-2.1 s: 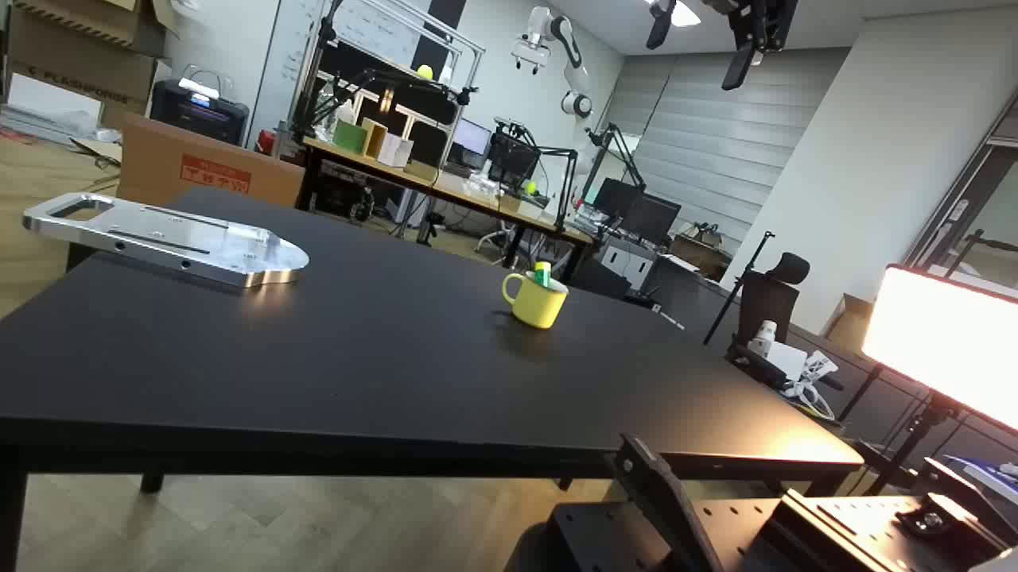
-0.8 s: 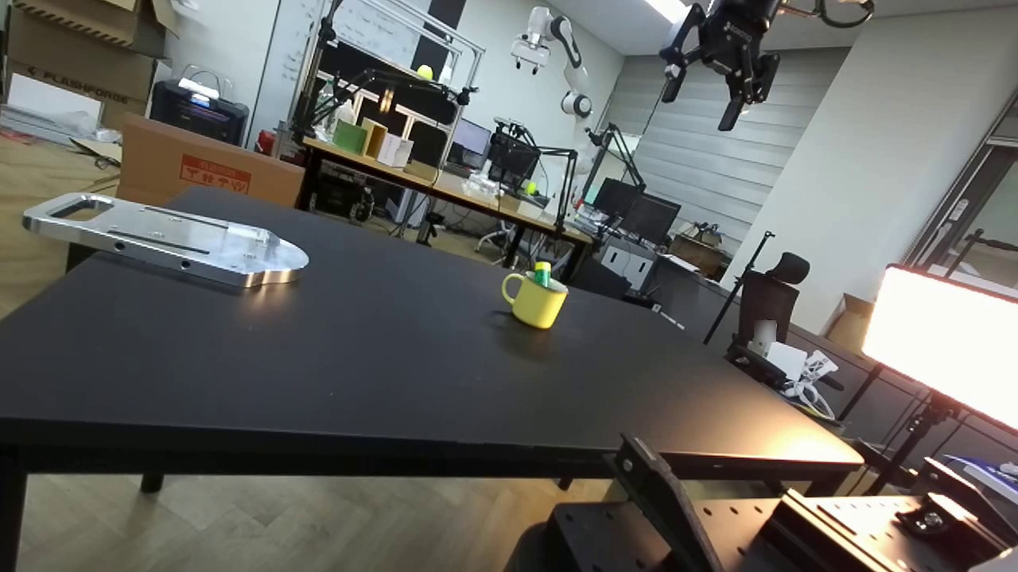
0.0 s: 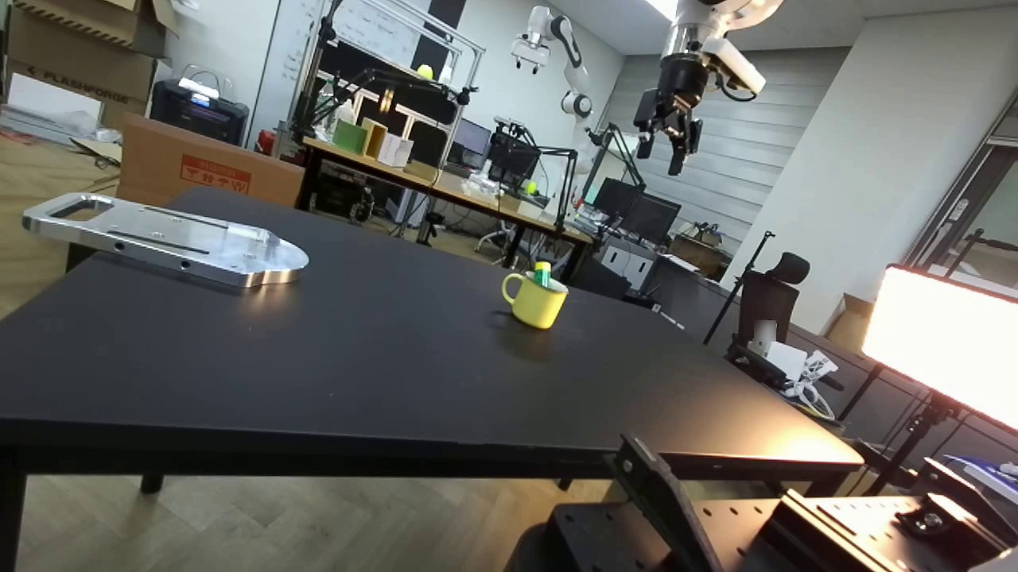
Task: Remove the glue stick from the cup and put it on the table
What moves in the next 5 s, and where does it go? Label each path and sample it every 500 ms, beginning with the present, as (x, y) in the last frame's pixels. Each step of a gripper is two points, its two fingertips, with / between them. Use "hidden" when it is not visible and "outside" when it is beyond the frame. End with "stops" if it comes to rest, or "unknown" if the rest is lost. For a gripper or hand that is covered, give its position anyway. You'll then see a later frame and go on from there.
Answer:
green and yellow glue stick: (539, 291) (539, 291) (539, 291) (539, 291) (539, 291) (540, 291) (543, 287) (564, 256) (584, 225) (608, 211) (632, 216)
gripper: (672, 174)/(643, 159) (662, 178)/(635, 162) (645, 183)/(619, 170) (609, 215)/(584, 203) (575, 247)/(550, 236) (565, 270)/(540, 258) (554, 278)/(540, 271) (553, 267)/(544, 262) (580, 218)/(571, 212) (616, 184)/(607, 180) (644, 205)/(634, 202)

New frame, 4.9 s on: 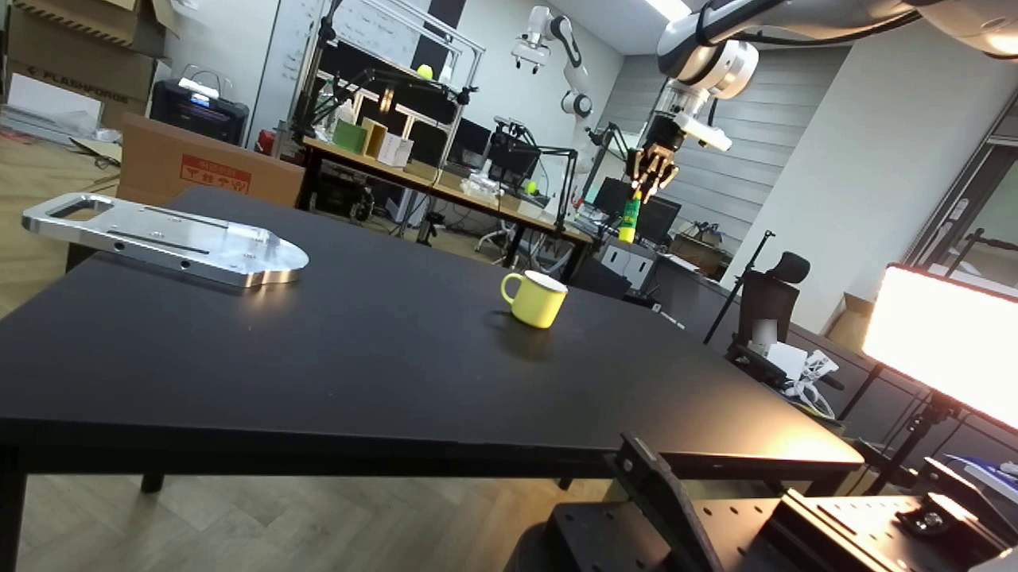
green and yellow glue stick: (631, 216) (636, 219) (619, 223) (621, 257) (622, 276) (611, 286) (610, 289) (608, 292) (607, 295) stops
gripper: (641, 202)/(631, 199) (646, 205)/(636, 201) (632, 209)/(622, 205) (635, 248)/(625, 244) (637, 267)/(627, 262) (625, 274)/(613, 269) (614, 274)/(602, 270) (617, 279)/(605, 276) (619, 282)/(607, 278) (619, 282)/(607, 279) (624, 289)/(611, 286)

